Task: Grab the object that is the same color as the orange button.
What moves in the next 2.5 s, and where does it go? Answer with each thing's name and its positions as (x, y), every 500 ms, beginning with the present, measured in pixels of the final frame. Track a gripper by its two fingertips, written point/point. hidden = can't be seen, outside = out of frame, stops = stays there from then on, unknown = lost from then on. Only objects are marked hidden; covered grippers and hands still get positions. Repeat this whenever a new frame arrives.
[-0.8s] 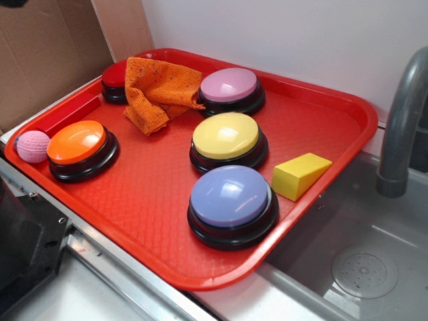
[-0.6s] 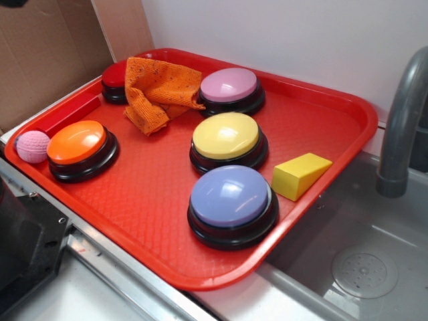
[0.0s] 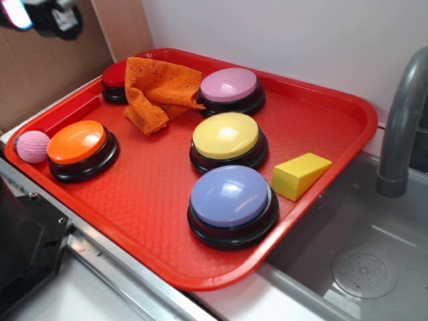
orange cloth: (160, 91) (160, 91) (160, 93) (159, 98) (156, 96) (148, 88)
robot's right gripper: (30, 32)/(68, 38) (85, 86)/(131, 83) (120, 110)/(162, 105) (127, 110)/(160, 106) (136, 104)/(152, 104) (131, 86)/(143, 89)

